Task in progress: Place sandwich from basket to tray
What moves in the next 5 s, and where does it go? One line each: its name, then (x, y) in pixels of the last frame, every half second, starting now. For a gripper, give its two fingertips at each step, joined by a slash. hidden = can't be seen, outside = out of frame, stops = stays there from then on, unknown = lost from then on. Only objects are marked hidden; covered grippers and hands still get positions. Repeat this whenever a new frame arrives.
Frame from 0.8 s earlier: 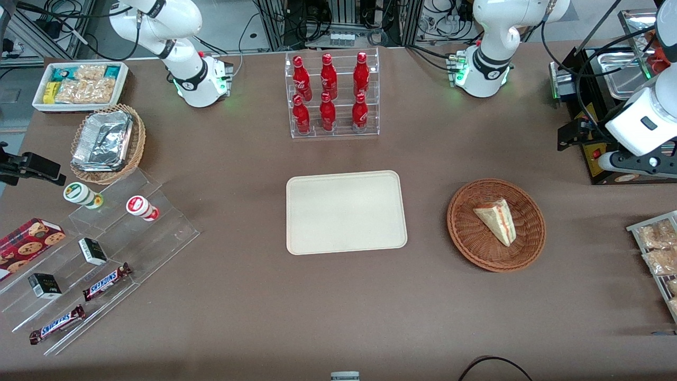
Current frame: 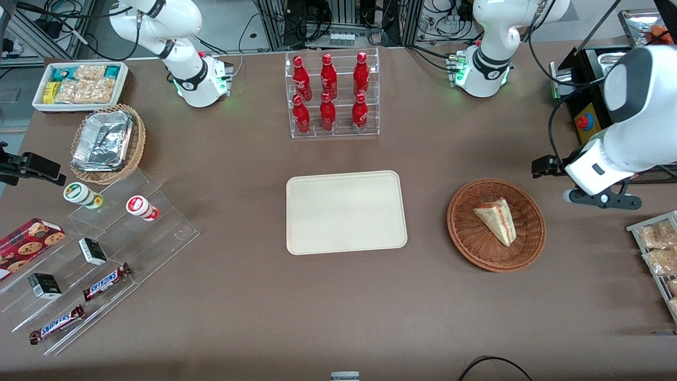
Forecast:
triangular sandwich: (497, 220) (497, 220) (497, 220) (497, 220) (498, 220) (498, 222) (472, 224) (417, 223) (367, 218) (352, 211) (349, 211)
gripper: (536, 175)/(574, 179) (515, 199)/(549, 200) (502, 217)/(527, 202) (496, 221)/(515, 202) (491, 221)/(508, 202) (495, 218)/(501, 210) (477, 216)/(482, 213) (417, 214)/(423, 213) (365, 206)/(371, 205) (349, 201)/(354, 200) (346, 201)/(351, 200)

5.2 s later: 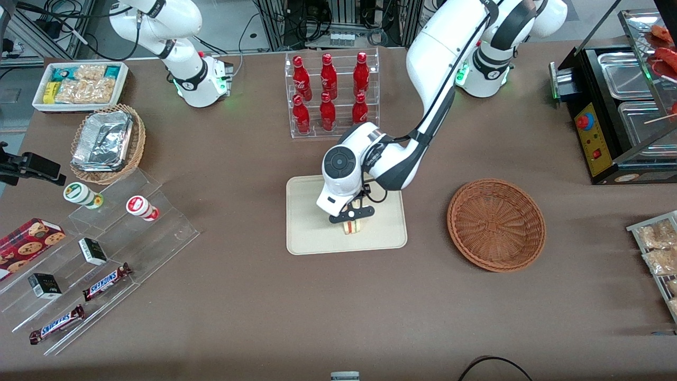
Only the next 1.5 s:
gripper: (345, 202)/(353, 200) (329, 210)/(356, 204) (349, 217)/(380, 209) (428, 230)/(462, 226)

